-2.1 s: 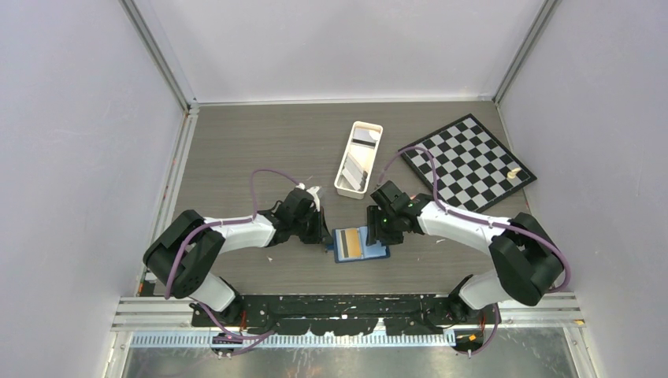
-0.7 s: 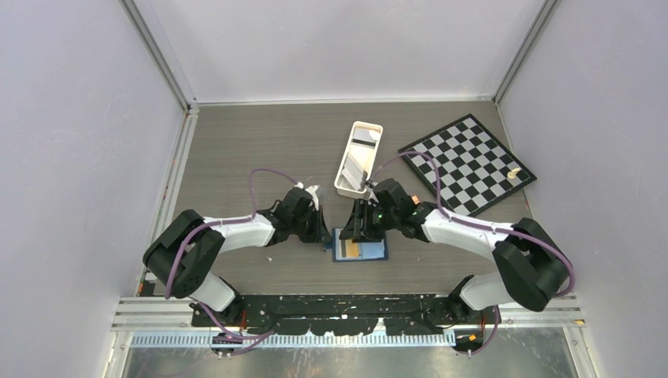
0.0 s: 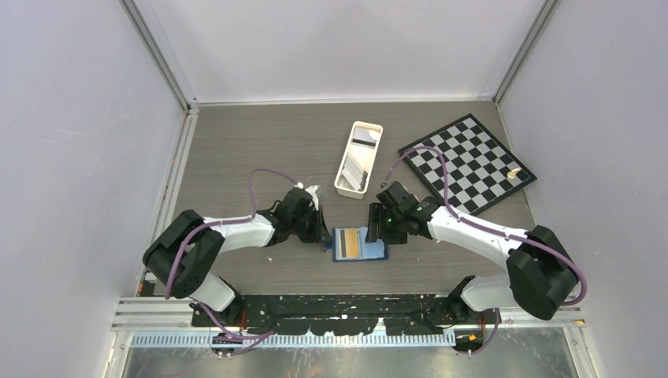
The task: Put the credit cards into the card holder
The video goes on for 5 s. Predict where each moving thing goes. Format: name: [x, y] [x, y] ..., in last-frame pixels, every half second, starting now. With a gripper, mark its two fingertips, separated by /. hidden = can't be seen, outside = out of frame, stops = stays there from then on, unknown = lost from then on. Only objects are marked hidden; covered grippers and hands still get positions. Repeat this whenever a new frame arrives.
robot's right gripper: [367, 241]/[384, 242] [368, 244]/[383, 245] [368, 245]/[380, 246] [359, 245]/[369, 246] [356, 244]/[365, 246] [349, 239]/[358, 241] [354, 238]/[362, 240] [375, 234]/[391, 236] [367, 176]/[387, 175] [349, 162]/[366, 157] [344, 168]/[360, 163]

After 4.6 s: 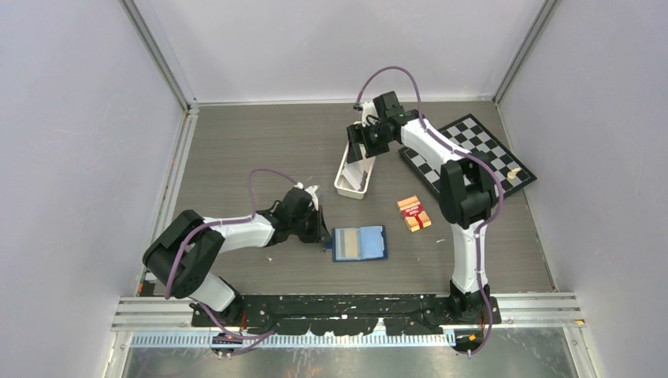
orange card with black stripe: hidden hidden hidden hidden [354, 166] [354, 165] [356, 158] [361, 170] [366, 218] [366, 247] [363, 247]
robot's right gripper: [348, 162]/[365, 157] [344, 167]/[358, 163] [346, 168]/[355, 166] [350, 169]/[352, 168] [357, 165]/[357, 165] [356, 164]/[356, 164] [359, 160]/[359, 160] [366, 141]/[366, 141] [373, 229]/[373, 229] [372, 245]/[372, 245] [370, 245]/[370, 245]

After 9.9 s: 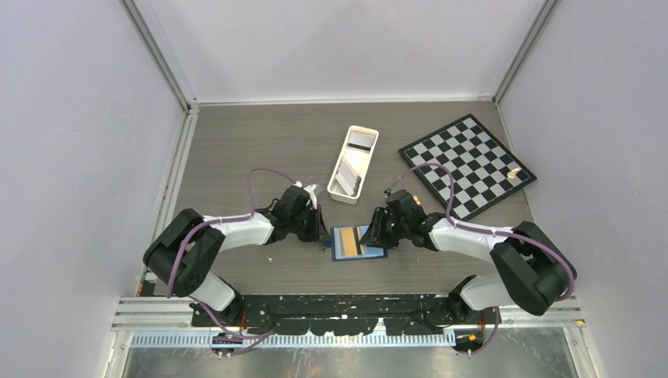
robot's right gripper: [361, 242]/[367, 244] [355, 243]/[361, 244] [350, 243]/[355, 244] [348, 215]/[364, 214] [345, 175]/[363, 171] [344, 166]/[360, 162] [339, 172]/[352, 169] [342, 175]/[349, 173] [345, 174]/[346, 174] [347, 173]/[348, 173] [351, 170]/[352, 170]

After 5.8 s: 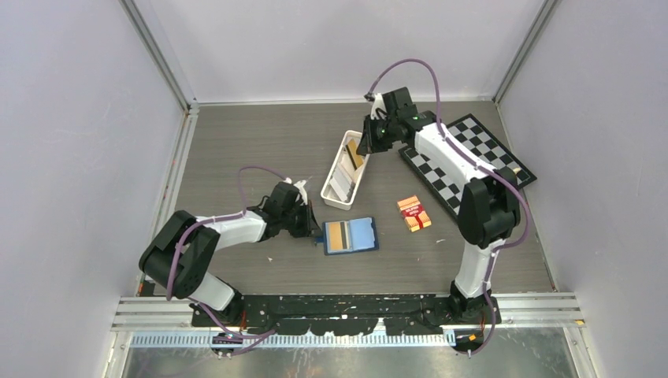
orange card with black stripe: [354, 155] [352, 160] [340, 181] [331, 197] [332, 207] [335, 222] [341, 234] [342, 236] stops
robot's left gripper: [320, 233]/[321, 233] [299, 232]/[313, 231] [314, 205]/[326, 209] [325, 199]/[327, 200] [325, 205]/[325, 205] [331, 231]/[331, 230] [337, 235]/[338, 235] stops
robot's right gripper: [358, 153]/[358, 153] [365, 160]/[365, 160] [347, 191]/[347, 191] [341, 197]/[341, 197] [344, 199]/[353, 198] [372, 229]/[386, 234] [368, 236]/[378, 240] [369, 237]/[372, 239] stops

